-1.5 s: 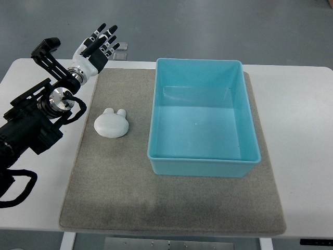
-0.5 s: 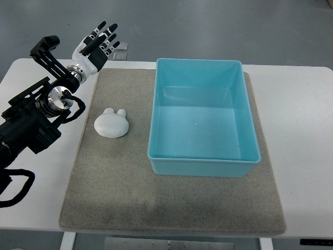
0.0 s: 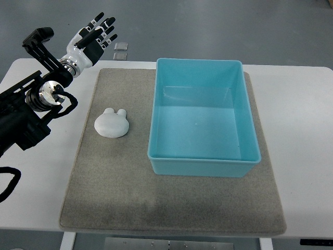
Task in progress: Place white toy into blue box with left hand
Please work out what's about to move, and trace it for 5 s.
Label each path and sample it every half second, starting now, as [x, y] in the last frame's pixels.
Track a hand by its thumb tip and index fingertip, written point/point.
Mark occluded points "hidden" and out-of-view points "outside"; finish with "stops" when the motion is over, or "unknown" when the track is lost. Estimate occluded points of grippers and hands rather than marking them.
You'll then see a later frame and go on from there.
white plush bunny toy: [111, 124] [111, 124] [111, 124] [111, 124] [111, 124] [111, 124] [112, 124] [112, 124] [116, 116] [120, 100] [124, 84]
black and white robot hand: [114, 19]/[102, 14] [122, 37]/[112, 23] [129, 54]/[123, 32] [127, 93]/[131, 57] [115, 114]/[128, 77] [107, 129]/[129, 93] [108, 135]/[133, 102] [109, 138]/[134, 109] [113, 128]/[131, 107] [119, 110]/[132, 89] [125, 91]/[133, 72]

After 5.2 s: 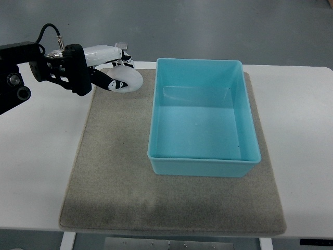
white plush bunny toy: [125, 78] [149, 84] [174, 89] [190, 97] [190, 114] [188, 142] [198, 144] stops
black and white robot hand: [127, 85]/[133, 66] [151, 91]/[158, 71] [175, 97]/[183, 76] [188, 105]/[200, 84] [184, 116]/[202, 94] [183, 116]/[204, 86] [180, 93]/[198, 50] [163, 59]/[163, 12] [145, 37]/[135, 6] [127, 19]/[111, 4] [118, 11]/[102, 4]

